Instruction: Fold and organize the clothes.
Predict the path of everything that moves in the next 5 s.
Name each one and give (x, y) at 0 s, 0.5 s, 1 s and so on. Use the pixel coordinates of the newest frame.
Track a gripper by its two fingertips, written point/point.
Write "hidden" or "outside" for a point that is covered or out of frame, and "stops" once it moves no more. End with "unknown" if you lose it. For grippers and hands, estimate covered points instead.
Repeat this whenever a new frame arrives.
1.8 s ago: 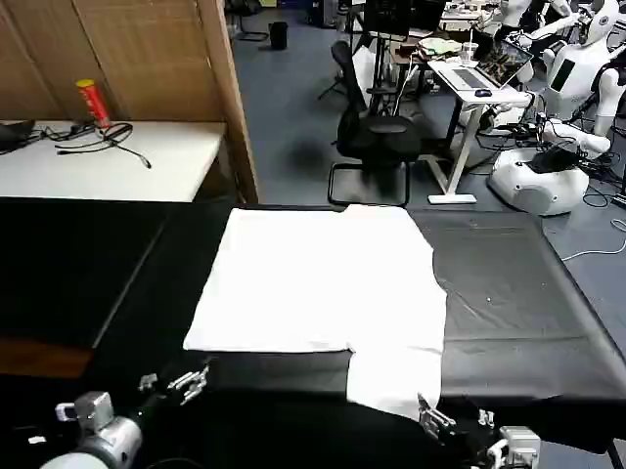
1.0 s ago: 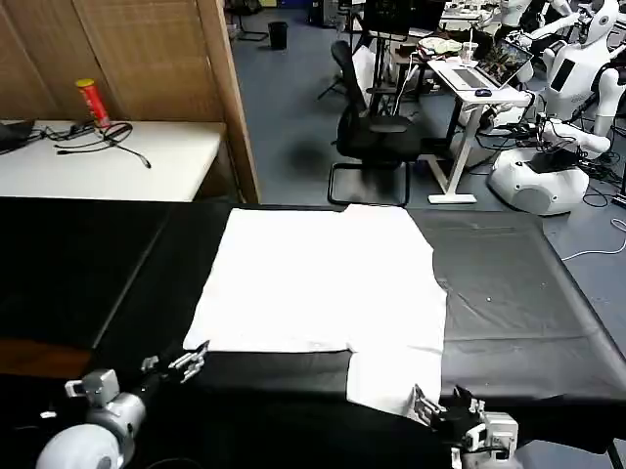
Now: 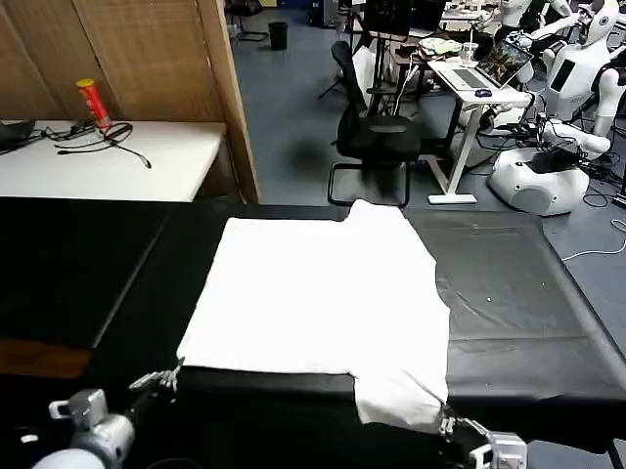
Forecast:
white T-shirt: (332, 306) (330, 301) (328, 290) (325, 279) (323, 275) (323, 274) (323, 274) (323, 274) (325, 279) (330, 287) (332, 288)
robot's left gripper: (187, 359)/(187, 359) (186, 347)/(186, 347) (190, 311)/(190, 311) (190, 298)/(190, 298) (195, 286)/(195, 286) (184, 280)/(214, 277) (185, 304)/(215, 300) (198, 319)/(199, 319) (196, 322)/(196, 322) (177, 330)/(210, 328) (179, 318)/(209, 316)
robot's right gripper: (444, 400)/(445, 400) (432, 350)/(433, 350) (421, 301)/(422, 301) (422, 276)/(422, 276) (422, 277)/(422, 277) (407, 284)/(437, 285) (421, 313)/(453, 312) (423, 323)/(433, 322) (438, 337)/(439, 337) (440, 351)/(441, 351) (439, 351)/(440, 351)

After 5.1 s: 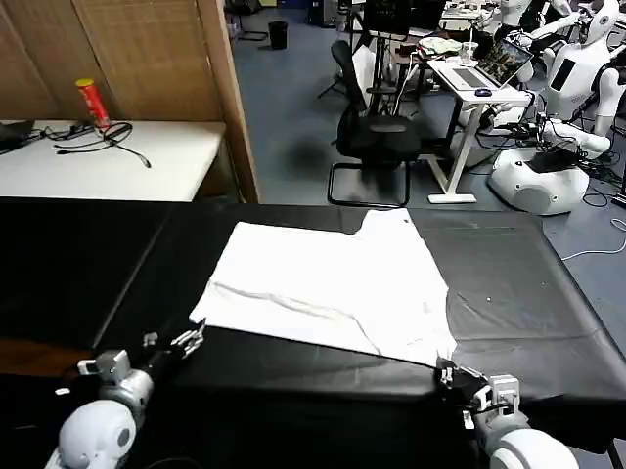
white T-shirt: (332, 288) (331, 288) (328, 297) (323, 303) stops
robot's left gripper: (188, 318)/(200, 317) (196, 321)/(196, 321) (189, 334)/(189, 334) (167, 364)/(203, 362) (151, 357)/(189, 355) (177, 278)/(209, 276) (194, 244)/(222, 242) (203, 239)/(229, 237) (205, 245)/(230, 244) (212, 247)/(229, 246) (220, 249)/(224, 248)
robot's right gripper: (439, 351)/(440, 351) (439, 350)/(440, 349) (445, 356)/(446, 356) (441, 358)/(450, 356) (433, 341)/(469, 333) (433, 253)/(467, 249) (406, 224)/(435, 222) (394, 225)/(421, 224) (389, 231)/(415, 230) (394, 233)/(405, 233) (398, 233)/(401, 233)

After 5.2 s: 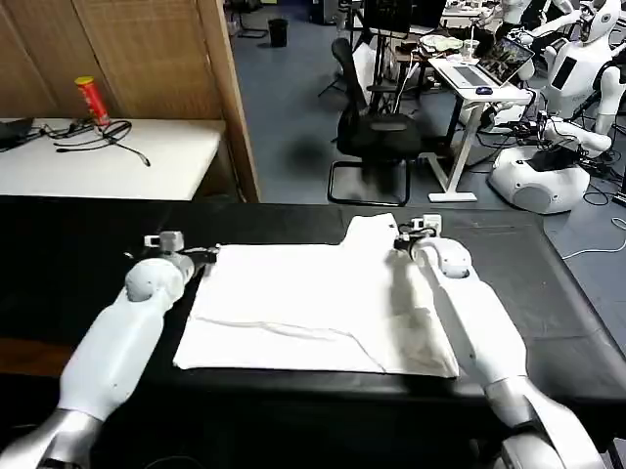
white T-shirt: (321, 306) (322, 303) (320, 304) (319, 313) (319, 321) (319, 327) (319, 327) (319, 327) (319, 327) (319, 327) (320, 318)
robot's left gripper: (221, 246)/(225, 246) (216, 240)/(220, 240) (207, 242)/(211, 243) (199, 272)/(203, 273) (199, 296)/(203, 298) (193, 312)/(197, 314) (178, 319)/(212, 329) (188, 289)/(220, 289) (190, 291)/(219, 287) (206, 294)/(206, 294) (212, 283)/(212, 283)
robot's right gripper: (400, 231)/(400, 231) (408, 220)/(408, 220) (413, 226)/(413, 226) (429, 247)/(429, 247) (431, 284)/(431, 284) (430, 304)/(430, 304) (418, 308)/(449, 298) (425, 274)/(457, 271) (417, 267)/(444, 269) (422, 274)/(425, 274) (431, 272)/(434, 272)

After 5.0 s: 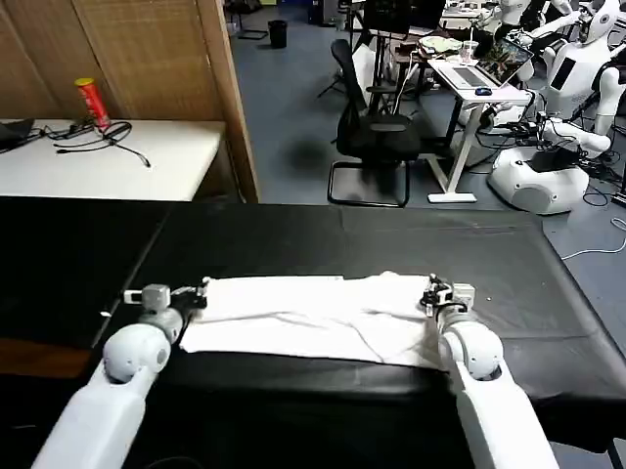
white T-shirt: (320, 318) (319, 316) (319, 316) (314, 315) (307, 314) (300, 314) (239, 307) (263, 309) (283, 313) stops
robot's left gripper: (212, 283)/(212, 283) (191, 266)/(221, 269) (188, 280)/(218, 280) (188, 303)/(218, 301) (206, 311)/(212, 310) (210, 303)/(210, 303) (137, 278)/(137, 278) (197, 281)/(197, 281) (289, 287)/(289, 287) (310, 292)/(310, 292) (316, 302)/(348, 307)
robot's right gripper: (431, 272)/(434, 272) (416, 268)/(446, 267) (425, 266)/(457, 265) (429, 264)/(463, 262) (428, 261)/(464, 259) (428, 258)/(465, 255) (427, 259)/(464, 256) (431, 265)/(468, 263) (440, 276)/(477, 275) (434, 277)/(471, 275) (411, 281)/(445, 276)

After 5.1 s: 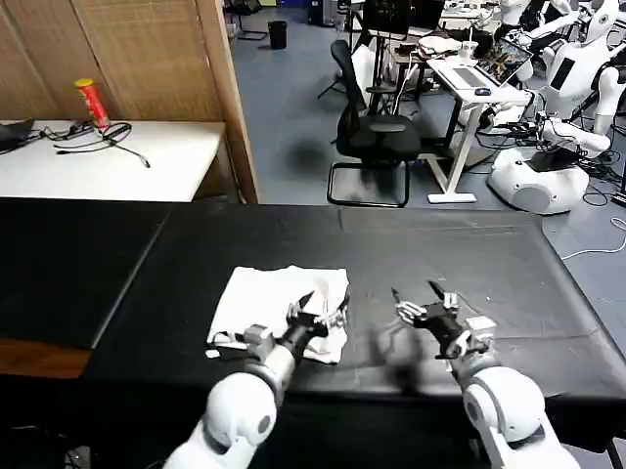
white T-shirt: (283, 313) (283, 313) (283, 313) (283, 313) (283, 313) (257, 308) (201, 294) (165, 283) (201, 291) (216, 300) (231, 308)
robot's left gripper: (323, 301)/(355, 305) (258, 271)/(292, 278) (235, 280)/(268, 284) (222, 289)/(248, 284) (227, 293)/(234, 290) (227, 293)/(227, 293) (175, 270)/(175, 270) (140, 227)/(140, 227) (247, 272)/(281, 282) (264, 268)/(298, 280) (250, 269)/(285, 280)
robot's right gripper: (402, 282)/(435, 276) (341, 283)/(370, 272) (338, 292)/(366, 278) (369, 269)/(401, 260) (372, 265)/(405, 256) (372, 265)/(406, 256) (376, 267)/(410, 258) (370, 270)/(403, 262) (358, 285)/(390, 278) (312, 305)/(341, 299) (297, 311)/(300, 310)

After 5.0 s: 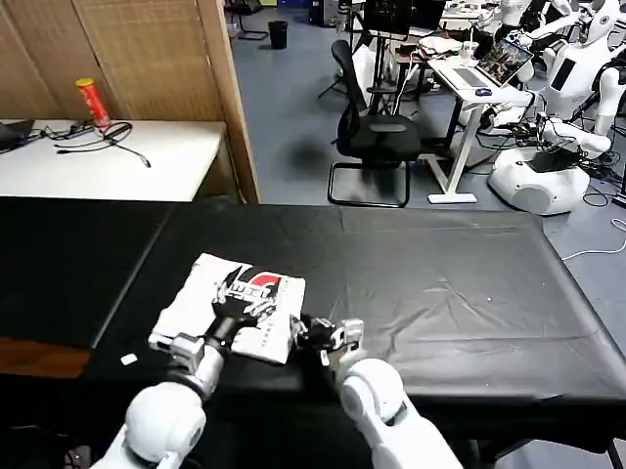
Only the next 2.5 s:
white T-shirt: (231, 308) (279, 309) (303, 310) stops
robot's left gripper: (250, 269)/(285, 280) (239, 273)/(275, 282) (226, 278)/(260, 285) (217, 294)/(252, 298) (195, 332)/(233, 334) (159, 377)/(199, 376)
robot's right gripper: (297, 311)/(300, 310) (317, 307)/(318, 307) (364, 311)/(394, 303) (391, 298)/(426, 289) (422, 330)/(463, 324) (436, 387)/(480, 385)

